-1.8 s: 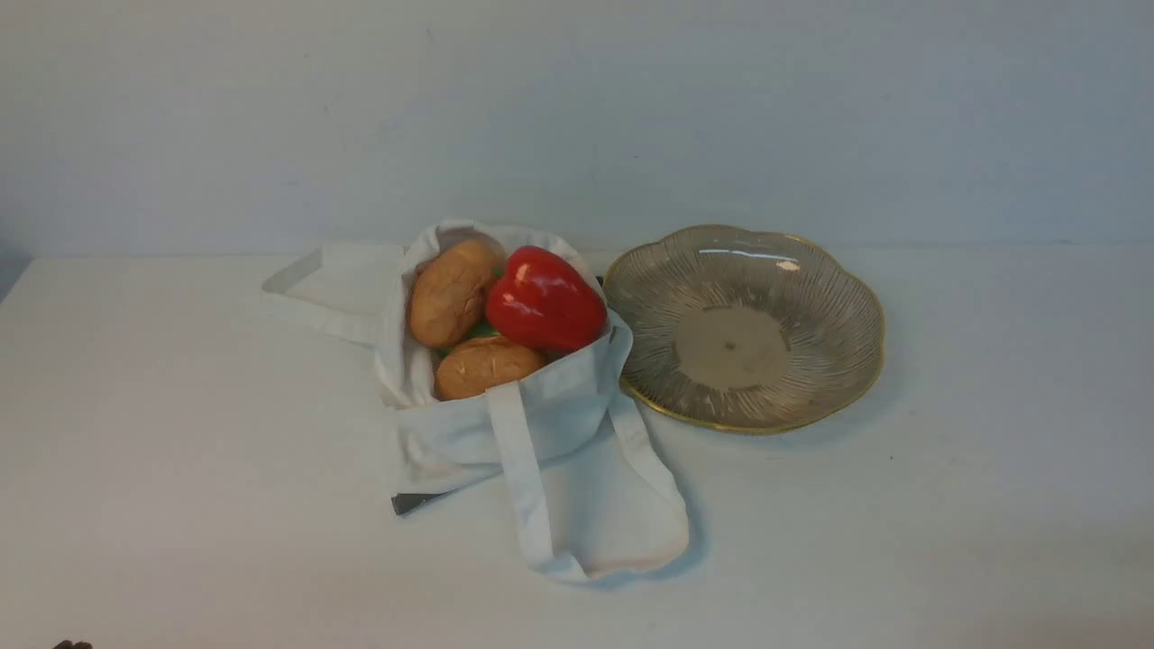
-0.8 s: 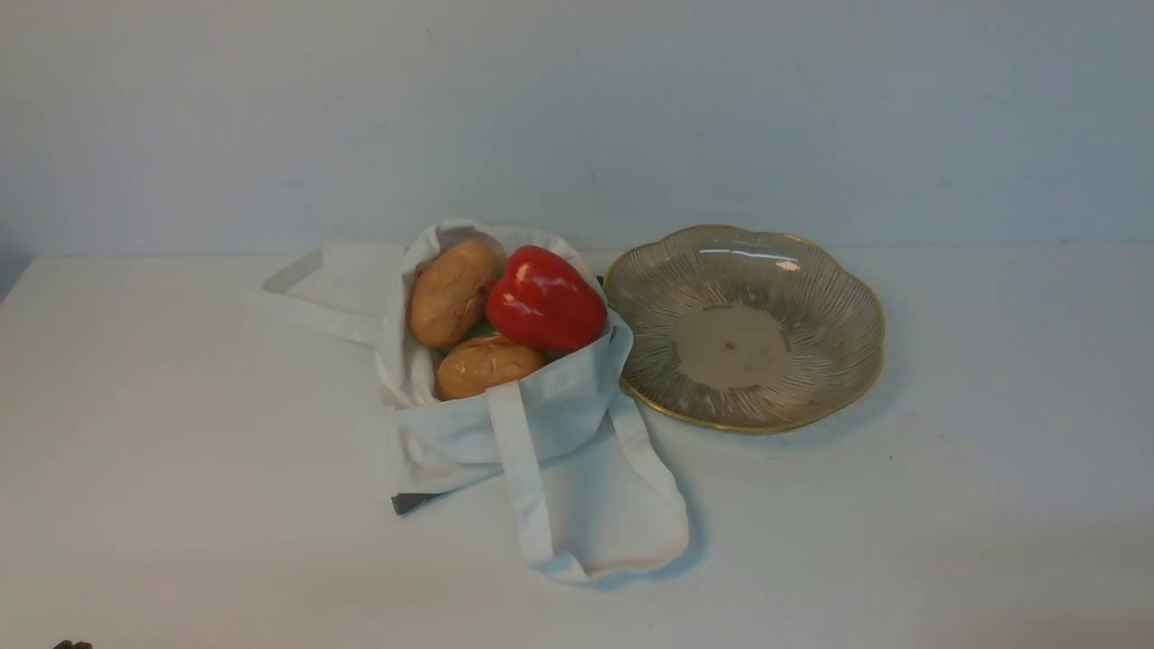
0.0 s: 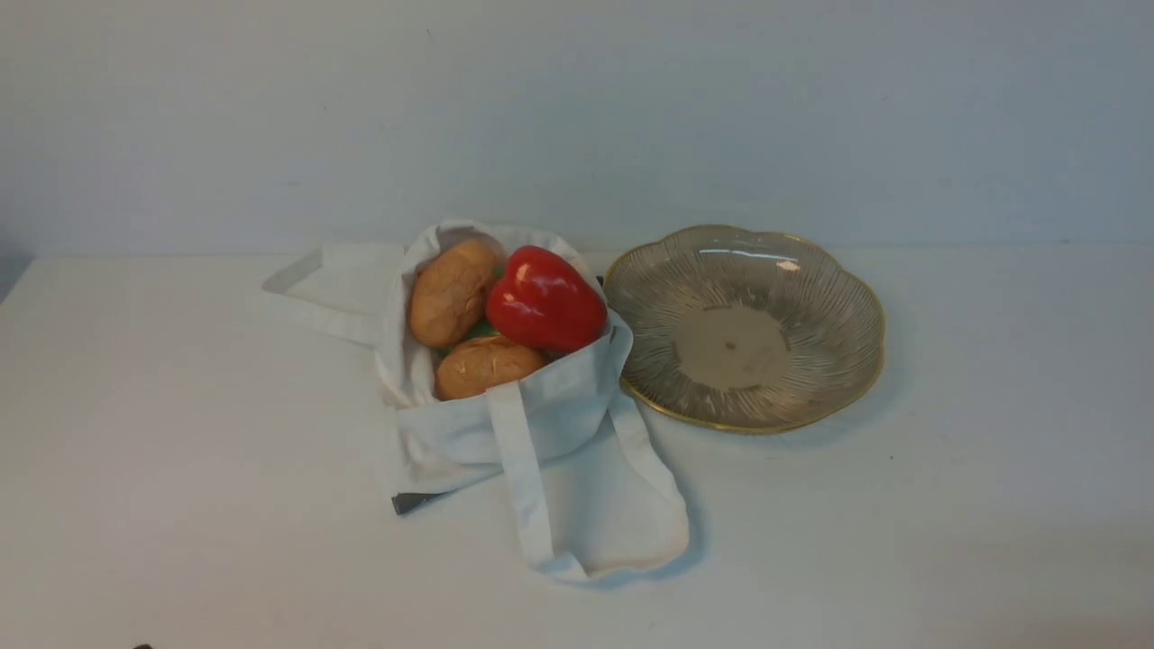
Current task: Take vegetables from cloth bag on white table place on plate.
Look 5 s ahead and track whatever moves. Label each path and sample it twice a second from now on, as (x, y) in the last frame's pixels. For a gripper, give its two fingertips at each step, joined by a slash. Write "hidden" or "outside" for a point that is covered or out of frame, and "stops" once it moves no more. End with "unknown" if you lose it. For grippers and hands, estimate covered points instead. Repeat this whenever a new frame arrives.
robot's left gripper: outside (158, 605)/(158, 605) (260, 539)/(260, 539) (502, 345)/(504, 345) (508, 245)/(562, 250) (511, 256)/(586, 264) (524, 279)/(571, 285) (535, 238)/(535, 238) (514, 237)/(547, 243) (519, 247)/(599, 270) (533, 271)/(594, 289)

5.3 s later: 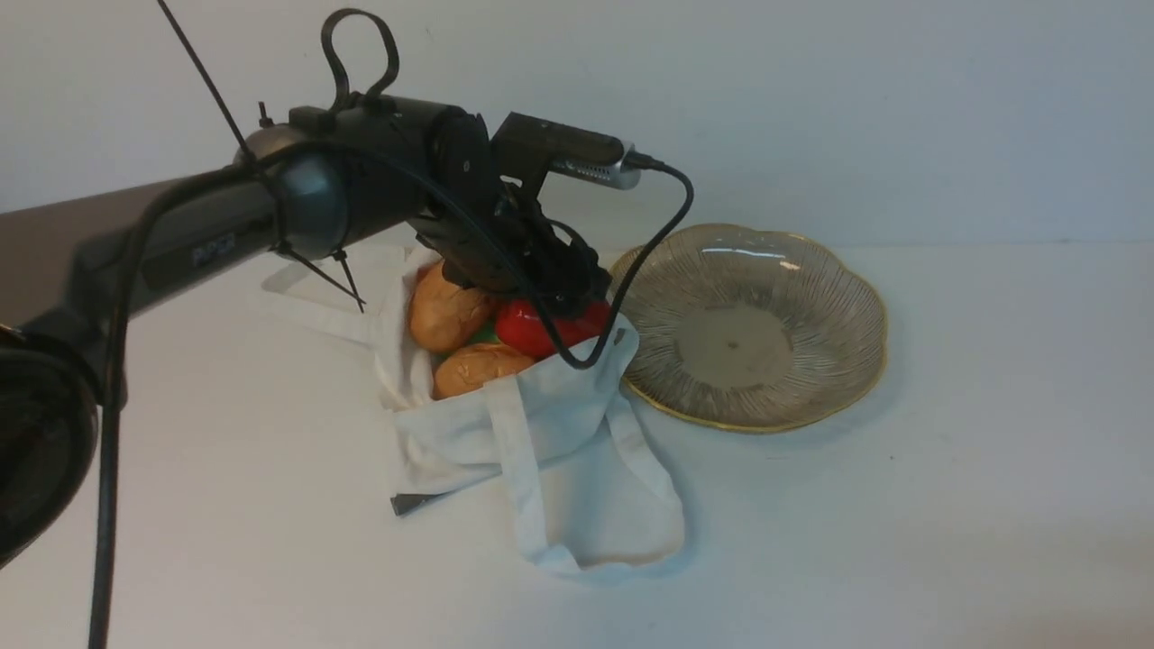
red bell pepper: (552, 310) (605, 252) (754, 290) (772, 336) (785, 354) (771, 337) stops
robot's left gripper: (533, 274)/(593, 290) (560, 180)/(630, 185) (716, 247)/(781, 243) (731, 274)/(805, 271) (717, 92)/(750, 92) outside outside outside outside (56, 609)/(57, 609) outside

